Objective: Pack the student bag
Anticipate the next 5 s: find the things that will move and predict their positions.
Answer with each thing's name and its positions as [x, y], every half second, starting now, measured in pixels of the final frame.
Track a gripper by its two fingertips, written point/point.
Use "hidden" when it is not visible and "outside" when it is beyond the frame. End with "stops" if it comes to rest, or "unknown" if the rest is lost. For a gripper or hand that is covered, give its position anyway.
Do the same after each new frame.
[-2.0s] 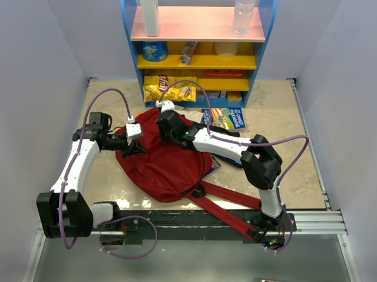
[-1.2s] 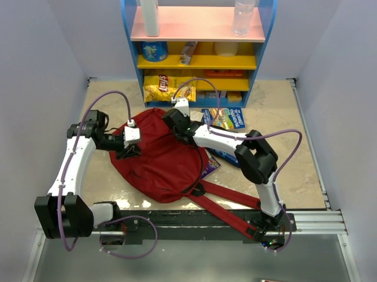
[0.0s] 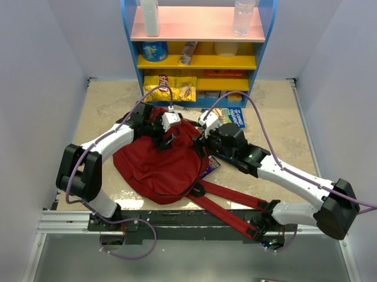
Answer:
robot's left gripper: [166, 131]/[172, 146] [168, 136]/[168, 136] [168, 136]/[168, 136] [165, 133]/[167, 138] [171, 117]/[177, 134] [191, 119]/[187, 138] [200, 133]/[194, 144] [195, 136]/[195, 136] [192, 119]/[192, 119] [188, 115]/[188, 115] [178, 105]/[180, 116]
robot's right gripper: [191, 146]/[202, 136] [187, 151]/[194, 139] [187, 152]/[192, 142] [190, 149]/[190, 149] [190, 139]/[190, 139] [190, 144]/[190, 144] [189, 145]/[189, 145] [191, 144]/[191, 144] [197, 151]/[197, 151] [178, 191]/[178, 191] [171, 168]/[182, 157]

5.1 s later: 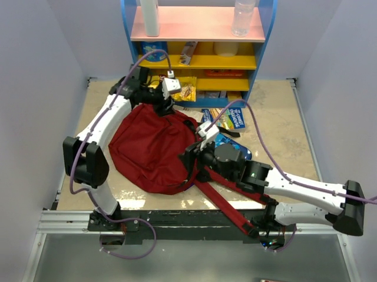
robot's left gripper: [172, 101]/[176, 112] [175, 146]/[174, 161] [180, 174]/[175, 190] [179, 173]/[176, 186] [178, 170]/[175, 183] [180, 180]/[179, 182] [180, 175]/[180, 175] [163, 178]/[163, 178] [156, 171]/[155, 182] [178, 164]/[175, 177] [179, 161]/[176, 171]
robot's right gripper: [177, 155]/[191, 146] [187, 152]/[202, 147] [194, 150]/[196, 149] [193, 150]/[194, 150] [193, 151]/[193, 151] [192, 151]/[193, 151] [196, 148]/[197, 147] [201, 140]/[202, 140] stops

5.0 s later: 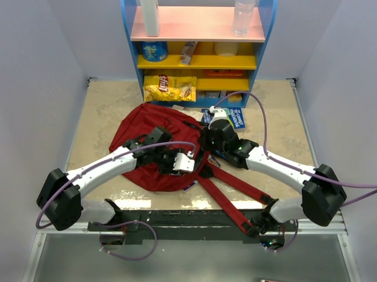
robot's left gripper: [179, 161]/[176, 171] [178, 172]/[175, 182] [181, 166]/[178, 176] [180, 174]/[180, 174] [171, 174]/[171, 174] [159, 183]/[159, 183] [143, 175]/[143, 182] [167, 136]/[172, 157] [169, 135]/[179, 153] [170, 142]/[179, 159] [169, 148]/[179, 164]
robot's right gripper: [199, 140]/[199, 140] [199, 141]/[199, 141] [199, 141]/[199, 141] [198, 141]/[199, 141] [201, 140]/[202, 140] [203, 138]/[204, 138] [205, 138]/[205, 138] [196, 136]/[196, 136] [171, 137]/[171, 137] [170, 136]/[171, 136] [172, 134]/[172, 134]

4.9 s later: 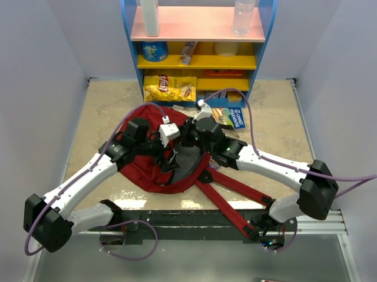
red backpack: [162, 150] [162, 150] [147, 150] [131, 149] [119, 147] [107, 147] [108, 149] [112, 151] [117, 150] [120, 149] [108, 150]
blue treehouse book: [223, 119] [223, 119] [223, 119] [223, 119] [223, 119] [223, 119] [223, 119] [223, 119] [232, 118] [240, 118] [240, 118]
white book: [180, 129] [180, 129] [180, 129] [180, 129] [180, 129] [180, 129] [180, 129] [180, 129] [192, 130] [204, 130] [204, 130]
blue pencil case: [227, 151] [227, 151] [227, 151] [227, 151] [227, 150] [228, 149] [228, 149] [228, 149] [235, 150] [243, 152] [243, 152]
robot's left gripper: [171, 148]/[180, 164] [168, 151]/[168, 151] [135, 129]/[135, 129] [96, 118]/[96, 118] [59, 108]/[59, 108] [74, 115]/[74, 115] [86, 124]/[86, 124] [94, 130]/[94, 130] [96, 130]/[96, 130] [100, 125]/[100, 125] [76, 131]/[76, 131]
robot's right gripper: [171, 134]/[172, 134] [173, 134]/[173, 134] [184, 123]/[191, 123] [183, 129]/[191, 130] [160, 120]/[170, 120] [141, 139]/[154, 137] [139, 110]/[144, 110] [139, 122]/[142, 122] [167, 125]/[168, 125] [175, 127]/[180, 128] [165, 122]/[170, 123]

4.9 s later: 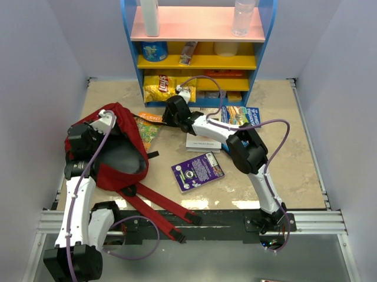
red backpack: [109, 150] [106, 151] [105, 151] [108, 146] [108, 142] [107, 131] [109, 128] stops
robot's left gripper: [82, 130]/[82, 130] [76, 131]/[76, 131] [89, 133]/[89, 133] [107, 133]/[107, 133] [111, 134]/[111, 134] [110, 120]/[110, 120] [115, 119]/[115, 119] [121, 120]/[121, 120] stops
robot's right gripper: [163, 117]/[169, 118] [158, 136]/[164, 137] [153, 137]/[158, 139] [151, 134]/[151, 134] [153, 136]/[153, 136] [166, 140]/[166, 141] [154, 131]/[161, 134] [151, 130]/[156, 132] [150, 132]/[155, 134] [150, 132]/[154, 133] [146, 131]/[150, 132]

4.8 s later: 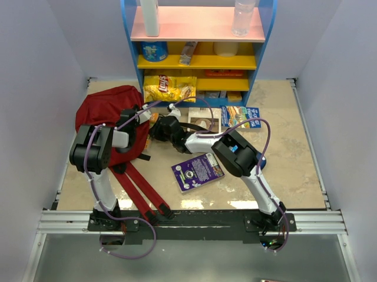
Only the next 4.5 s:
red backpack: [111, 127] [111, 127] [113, 129] [113, 131] [111, 125] [109, 119] [112, 122] [116, 125] stops
robot's left gripper: [122, 120]/[122, 120] [122, 120]/[122, 120] [120, 121]/[120, 121] [111, 114]/[111, 114] [107, 121]/[107, 121] [113, 112]/[113, 112] [119, 117]/[119, 117] [124, 120]/[124, 120] stops
robot's right gripper: [148, 131]/[152, 133] [145, 131]/[147, 132] [153, 134]/[153, 134] [154, 123]/[157, 123] [153, 120]/[160, 121] [150, 131]/[156, 132] [150, 133]/[157, 135] [152, 129]/[158, 130] stops

